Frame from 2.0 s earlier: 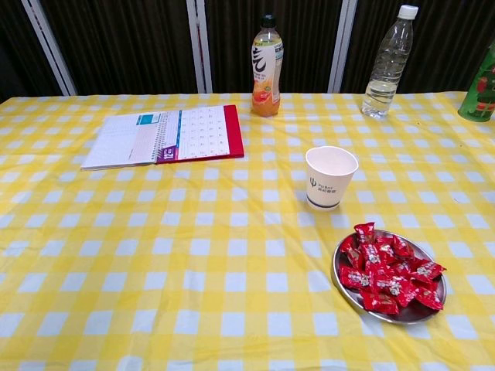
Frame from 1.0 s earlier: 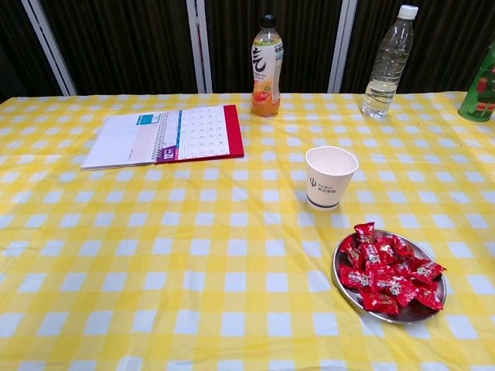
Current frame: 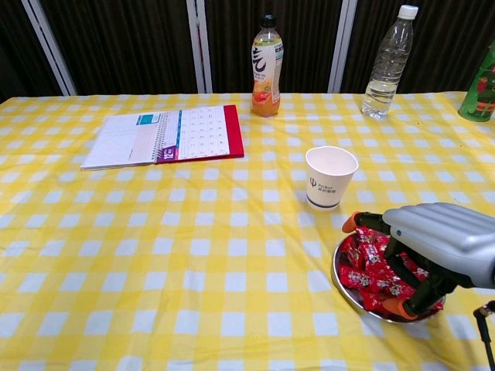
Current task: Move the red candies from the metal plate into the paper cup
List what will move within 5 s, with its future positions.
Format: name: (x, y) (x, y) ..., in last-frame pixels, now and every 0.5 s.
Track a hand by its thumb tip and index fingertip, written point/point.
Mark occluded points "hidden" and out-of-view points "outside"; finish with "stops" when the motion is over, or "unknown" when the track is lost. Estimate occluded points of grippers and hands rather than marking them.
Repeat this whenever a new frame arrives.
round metal plate: (389, 277) (389, 277) (388, 277) (384, 263) stops
red wrapped candy: (372, 259) (370, 257) (378, 262) (379, 263) (367, 239) (352, 186) (331, 155) (315, 157) (309, 160) (307, 151) (323, 182)
red wrapped candy: (402, 247) (402, 247) (407, 256) (397, 260) (393, 226) (382, 169) (360, 139) (340, 141) (331, 148) (323, 146) hidden
red wrapped candy: (401, 270) (401, 270) (408, 271) (402, 272) (392, 240) (380, 182) (358, 150) (338, 152) (330, 157) (324, 157) hidden
red wrapped candy: (365, 236) (365, 237) (370, 247) (366, 249) (362, 240) (361, 234) stops
red wrapped candy: (398, 288) (396, 284) (399, 293) (393, 283) (385, 276) (391, 279) stops
red wrapped candy: (379, 280) (377, 278) (381, 283) (375, 272) (372, 260) (373, 256) stops
red wrapped candy: (352, 253) (352, 253) (350, 259) (344, 251) (345, 240) stops
red wrapped candy: (355, 278) (355, 278) (358, 284) (350, 272) (343, 262) stops
red wrapped candy: (379, 302) (383, 305) (380, 305) (369, 287) (361, 277) stops
red wrapped candy: (427, 297) (425, 294) (429, 290) (417, 283) (413, 280) stops
red wrapped candy: (427, 271) (427, 269) (428, 272) (417, 265) (415, 257) stops
red wrapped candy: (385, 249) (385, 249) (392, 257) (379, 242) stops
robot hand: (383, 304)/(343, 230) (400, 300)/(360, 222) (420, 305)/(387, 247) (409, 296)/(385, 252) (379, 253)/(379, 236) (363, 194)/(368, 183) (342, 163)/(348, 153) (324, 164)/(329, 154) (316, 170)/(320, 159) (316, 160)/(313, 146) (323, 157)/(312, 139)

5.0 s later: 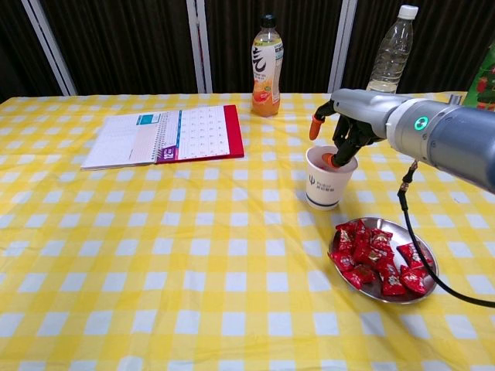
red wrapped candy: (361, 234) (361, 234) (361, 234) (363, 236) (370, 243) (372, 243) (365, 222) (355, 180) (331, 141) (322, 147) (322, 160)
red wrapped candy: (391, 279) (391, 279) (391, 279) (391, 279) (393, 275) (393, 259) (384, 240) (376, 201) (353, 162) (344, 163) (344, 167)
red wrapped candy: (373, 256) (373, 256) (373, 256) (373, 257) (375, 258) (374, 249) (371, 227) (363, 183) (340, 144) (330, 150) (329, 161)
red wrapped candy: (346, 237) (346, 237) (346, 237) (346, 238) (345, 242) (344, 243) (345, 249) stops
red wrapped candy: (341, 260) (341, 260) (341, 260) (342, 262) (348, 266) (348, 267) (353, 271) stops
red wrapped candy: (359, 275) (359, 275) (359, 275) (361, 277) (369, 281) (376, 280) (381, 282) stops
robot hand: (323, 157)/(312, 139) (331, 151)/(315, 114) (395, 250)/(357, 172) (390, 291)/(351, 209) (386, 290)/(357, 232) (377, 261)/(363, 236) (368, 234)/(359, 217) (356, 189)/(350, 175) (332, 149)/(327, 136) (322, 155)/(318, 144) (319, 167)/(312, 150)

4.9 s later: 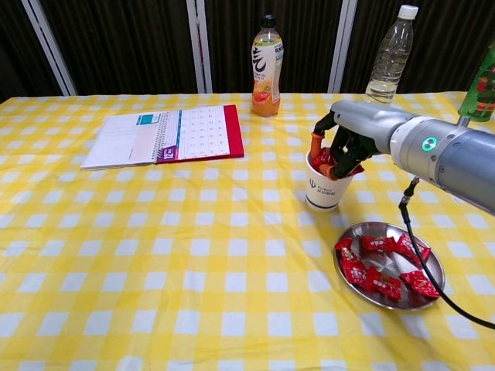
round metal plate: (390, 266) (390, 266) (390, 266) (390, 266) (390, 266) (390, 266) (390, 266) (391, 266) (393, 265) (401, 263) (423, 268)
red wrapped candy: (347, 168) (329, 163) stops
red wrapped candy: (346, 252) (346, 252) (346, 252) (346, 252) (346, 252) (346, 252) (351, 245) (355, 241) (355, 241) (357, 244) (365, 242)
red wrapped candy: (356, 273) (356, 273) (356, 273) (356, 273) (356, 273) (355, 271) (355, 265) (355, 262) (356, 261) (361, 261) (379, 266)
red wrapped candy: (384, 283) (384, 283) (384, 283) (384, 283) (384, 283) (383, 283) (388, 285) (390, 286) (400, 283) (410, 277) (406, 278)
red wrapped candy: (422, 284) (422, 284) (422, 284) (422, 284) (422, 284) (422, 284) (423, 283) (423, 283) (429, 279) (430, 269) (410, 268)
red wrapped candy: (378, 244) (378, 244) (378, 244) (378, 244) (378, 244) (378, 244) (378, 244) (378, 244) (377, 245) (378, 246) (392, 250)
robot hand: (320, 168)/(314, 156) (314, 163)/(302, 128) (342, 190)/(322, 145) (385, 257)/(361, 211) (370, 284)/(343, 226) (364, 290)/(337, 233) (362, 278)/(342, 230) (363, 268)/(347, 224) (365, 270)/(350, 226) (364, 272)/(350, 235) (366, 257)/(360, 244)

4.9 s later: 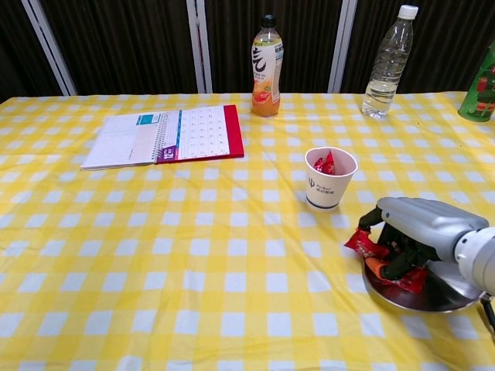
round metal plate: (423, 270) (424, 259) (425, 253) (425, 262) (425, 268) stops
red wrapped candy: (366, 246) (364, 228) (369, 205) (380, 194) (371, 163) (342, 137) (296, 197) (288, 225) (290, 232) stops
red wrapped candy: (380, 268) (375, 257) (373, 251) (388, 263) (398, 271) stops
red wrapped candy: (407, 280) (401, 269) (399, 264) (424, 281) (440, 292) stops
red wrapped candy: (411, 271) (405, 258) (402, 249) (417, 259) (428, 267) stops
red wrapped candy: (392, 251) (390, 245) (389, 241) (391, 245) stops
robot hand: (367, 261)/(360, 246) (366, 242)/(360, 239) (371, 219)/(366, 222) (382, 208)/(377, 213) (373, 177)/(368, 182) (346, 150)/(341, 156) (335, 152)/(326, 150) (342, 147)/(329, 140) (364, 166)/(348, 144) (342, 213)/(324, 176) (302, 238)/(284, 200)

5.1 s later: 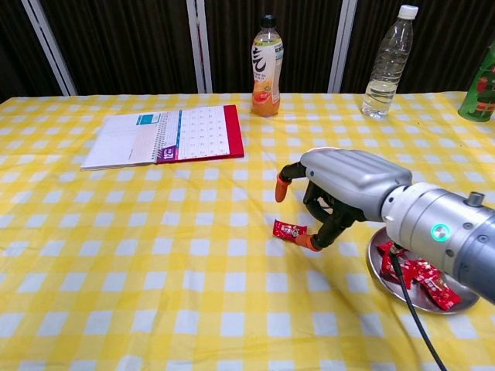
red wrapped candy: (290, 232) (290, 232) (291, 233) (297, 239) (300, 229) (323, 149) (332, 155) (336, 158) stops
robot hand: (296, 240)/(279, 202) (288, 244)/(275, 213) (292, 247)/(282, 221) (291, 247)/(290, 233) (293, 236)/(292, 223) (316, 158)/(317, 144) (329, 160)/(322, 133) (340, 157)/(326, 121) (402, 221)/(377, 178) (423, 256)/(406, 225) (435, 275)/(415, 245)

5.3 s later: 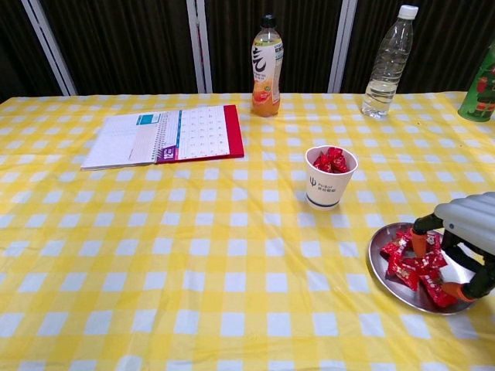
red wrapped candy: (438, 291) (430, 293) (429, 293) (424, 290) (413, 252) (376, 185) (341, 155) (330, 157) (331, 162) stops
robot hand: (442, 287)/(420, 257) (433, 296)/(408, 260) (432, 298)/(416, 270) (424, 296)/(416, 277) (411, 256)/(407, 238) (372, 188)/(372, 174) (337, 158)/(338, 145) (327, 153)/(323, 135) (340, 158)/(328, 135) (378, 200)/(360, 172) (412, 244)/(391, 209)

